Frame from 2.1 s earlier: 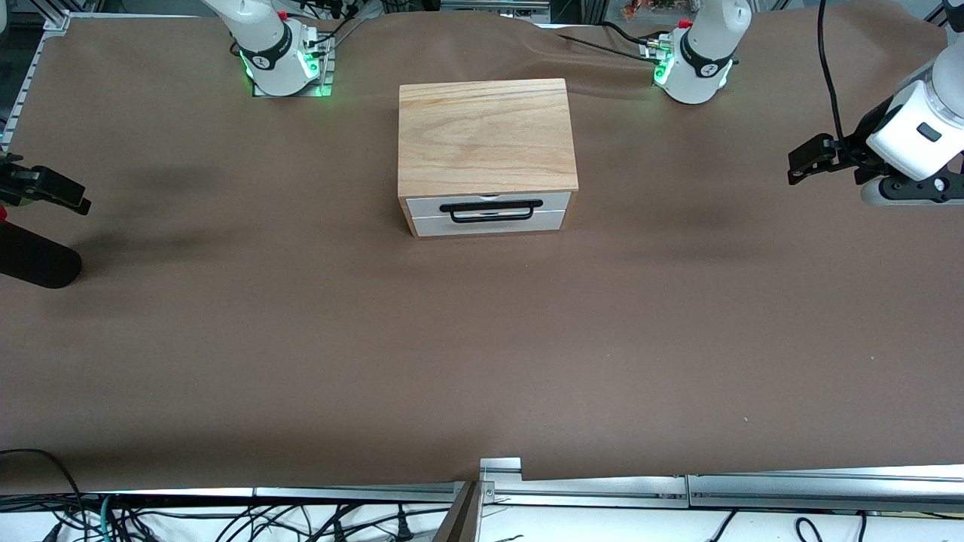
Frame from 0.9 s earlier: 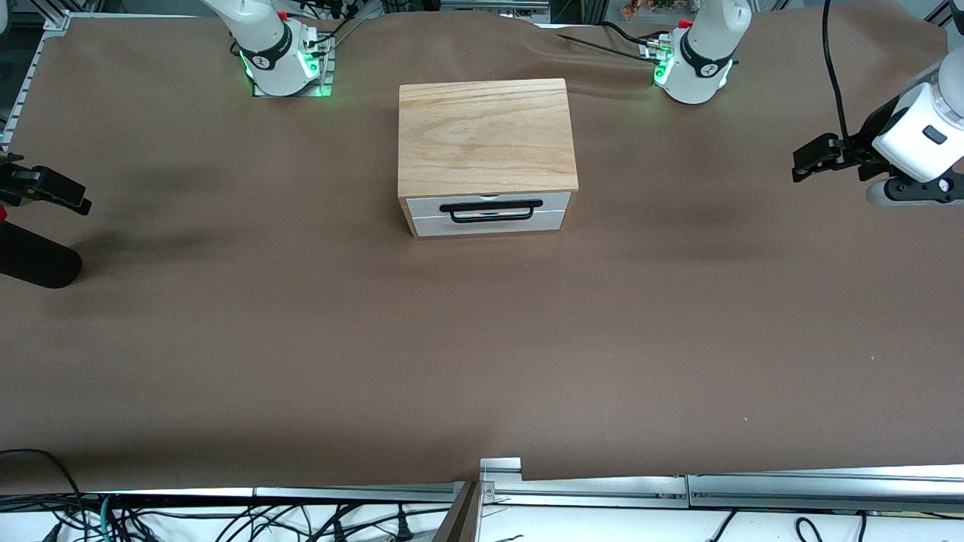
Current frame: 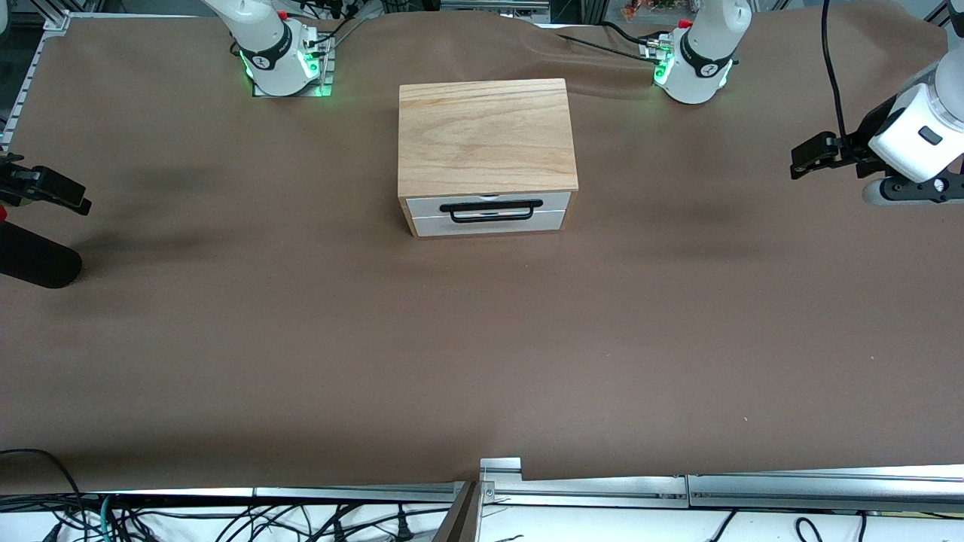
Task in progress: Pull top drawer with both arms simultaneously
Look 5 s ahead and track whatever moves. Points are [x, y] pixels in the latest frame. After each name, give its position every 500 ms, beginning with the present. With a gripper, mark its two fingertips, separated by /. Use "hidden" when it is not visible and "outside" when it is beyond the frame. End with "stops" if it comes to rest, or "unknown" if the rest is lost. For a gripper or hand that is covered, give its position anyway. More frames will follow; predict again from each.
robot's left gripper: [794, 172]/[855, 170] [794, 172]/[855, 170] [794, 172]/[855, 171] [794, 172]/[855, 171] [794, 173]/[855, 171] [779, 171]/[839, 170] [753, 189]/[808, 188] [694, 221]/[740, 221] [645, 220]/[686, 223] [595, 219]/[624, 226] [542, 205]/[557, 219]
robot's right gripper: [23, 200]/[85, 209] [23, 200]/[85, 209] [23, 200]/[85, 209] [24, 201]/[86, 209] [87, 225]/[145, 228] [189, 246]/[232, 246] [273, 274]/[297, 273] [353, 287]/[358, 279] [422, 274]/[421, 261] [448, 249]/[447, 233] [457, 232]/[455, 212]

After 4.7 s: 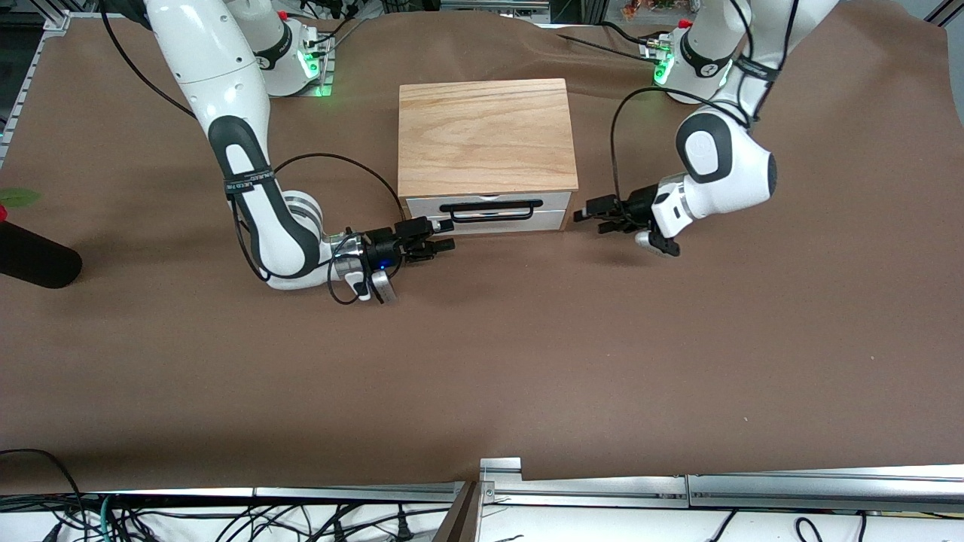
top wooden drawer with white front and black handle: [487, 155] [487, 155] [487, 155] [487, 155] [487, 155] [487, 155] [487, 160] [488, 165] [488, 174] [490, 194] [491, 214]
robot's left gripper: [574, 218]/[596, 228] [533, 198]/[542, 217] [526, 204]/[529, 224] [522, 210]/[524, 222] [517, 205]/[517, 212] [516, 208]/[515, 210] [516, 209]/[515, 211] [517, 215]/[517, 217] [518, 229]/[518, 230] [520, 247]/[520, 248] [522, 269]/[522, 269]
robot's right gripper: [455, 241]/[454, 223] [458, 228]/[455, 208] [461, 224]/[459, 209] [466, 221]/[464, 208] [467, 218]/[465, 209] [466, 217]/[466, 212] [466, 217]/[466, 213] [467, 225]/[467, 221] [468, 239]/[468, 235] [469, 258]/[469, 254] [471, 280]/[471, 277]

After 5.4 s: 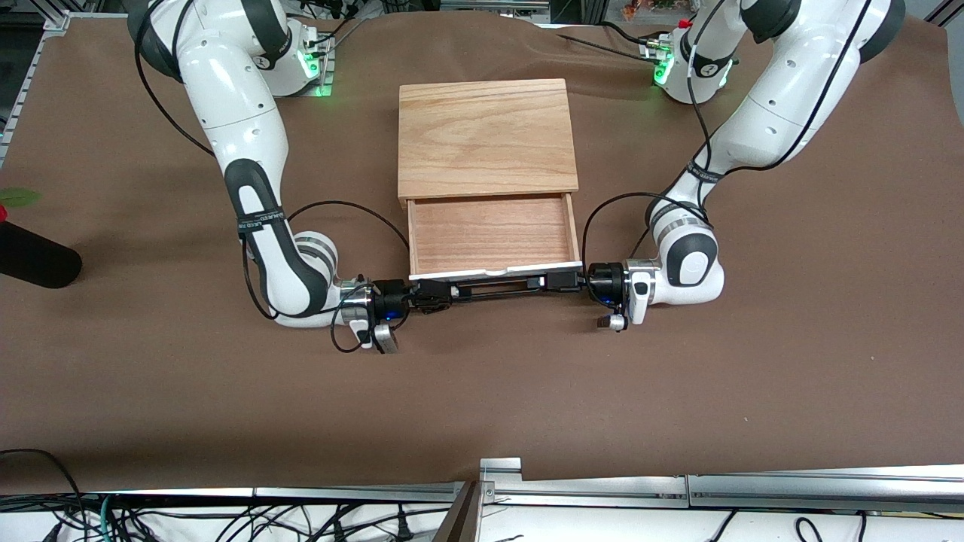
robot's left gripper: [524, 283]/[524, 283] [525, 288]/[525, 289] [554, 299]/[551, 297] [573, 300]/[570, 295] [652, 286]/[657, 284] [710, 232]/[739, 236] [773, 192]/[821, 199] [817, 169]/[880, 171] [826, 177]/[890, 177] [818, 171]/[882, 170] [813, 175]/[874, 174]
robot's right gripper: [472, 295]/[472, 292] [473, 302]/[473, 299] [450, 318]/[450, 314] [420, 334]/[421, 319] [360, 337]/[373, 319] [311, 331]/[339, 319] [273, 324]/[312, 326] [220, 315]/[268, 321] [54, 256]/[103, 273] [9, 197]/[67, 213] [20, 186]/[80, 196]

